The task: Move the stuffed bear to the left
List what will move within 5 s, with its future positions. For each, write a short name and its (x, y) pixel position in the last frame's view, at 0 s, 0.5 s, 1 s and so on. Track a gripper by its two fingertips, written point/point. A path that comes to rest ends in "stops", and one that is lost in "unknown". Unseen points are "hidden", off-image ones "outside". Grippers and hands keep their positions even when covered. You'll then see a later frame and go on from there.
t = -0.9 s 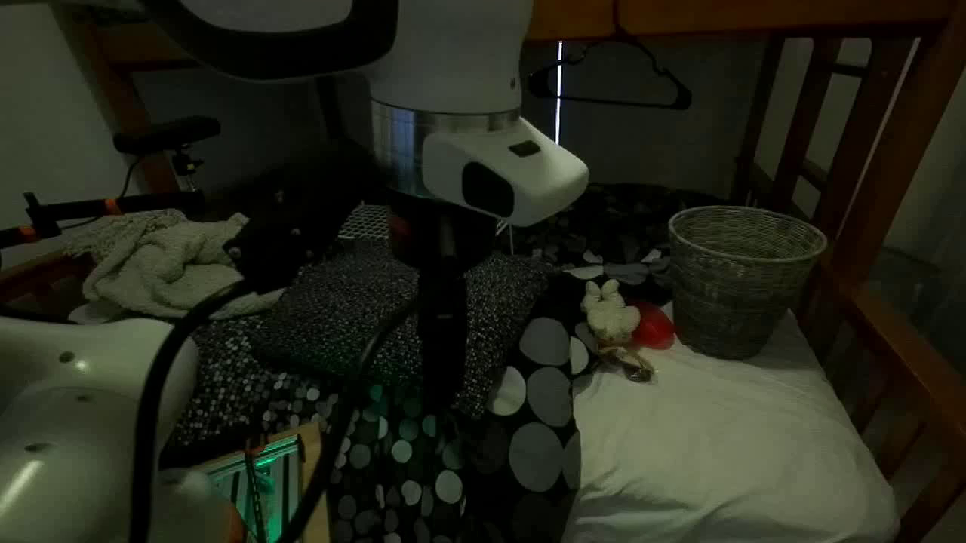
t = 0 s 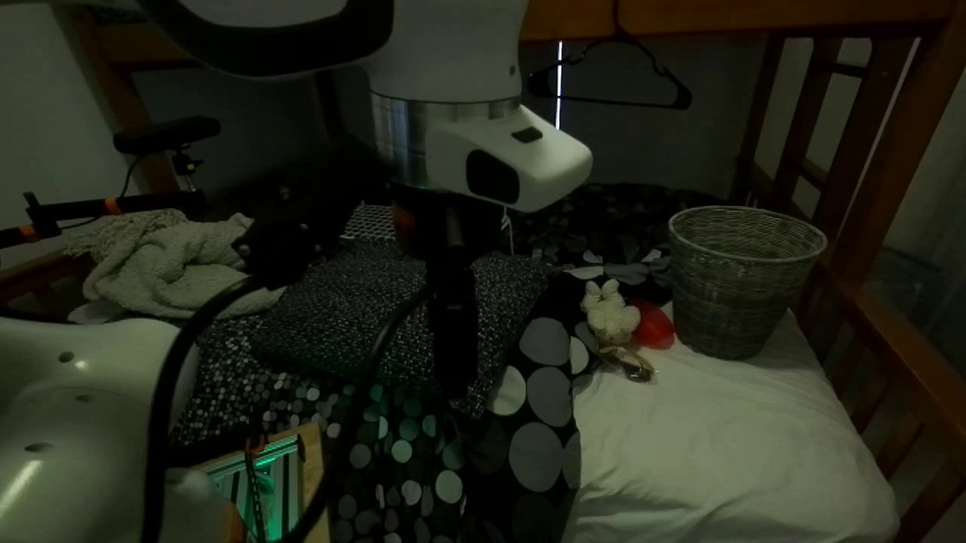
gripper: (453, 396)/(447, 325) (584, 312)/(535, 276) (625, 280)/(567, 267) (630, 277)/(571, 264) (665, 264)/(602, 260) (670, 259)/(619, 261) (675, 256)/(625, 259) (637, 257)/(591, 255) (614, 273)/(574, 273) (627, 254)/(588, 257) (629, 292)/(592, 295)

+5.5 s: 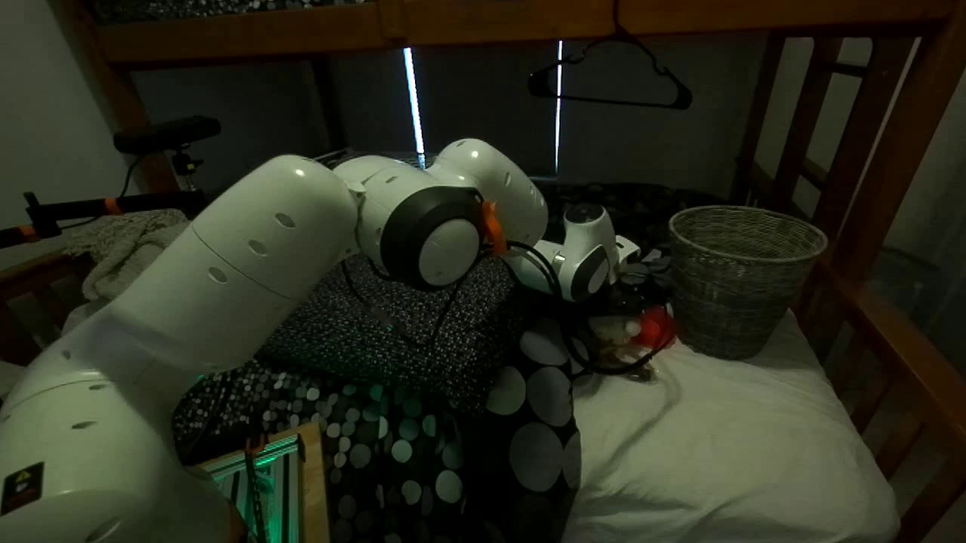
white stuffed bear: (611, 318) (615, 322) (621, 315) (642, 293) (642, 253) (617, 222) (578, 193) (534, 164) (473, 112) (433, 117) (410, 164)
gripper: (630, 315)/(595, 316) (623, 316)/(609, 316) (616, 312)/(611, 312) (650, 289)/(645, 289) (640, 233)/(634, 235) (636, 209)/(630, 211) (546, 166)/(541, 169) (536, 158)/(530, 162) (459, 99)/(456, 103) (413, 80)/(410, 84) (390, 109)/(387, 112)

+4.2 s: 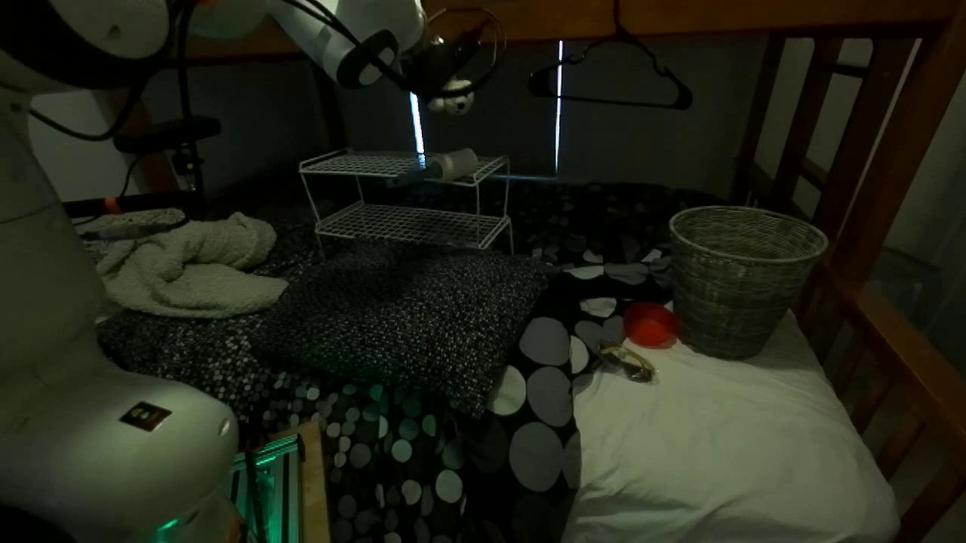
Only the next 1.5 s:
white stuffed bear: (447, 89) (424, 136) (400, 183) (382, 220)
gripper: (435, 80)/(432, 84) (403, 94)/(400, 97) (389, 110)/(385, 116) (399, 93)/(384, 114)

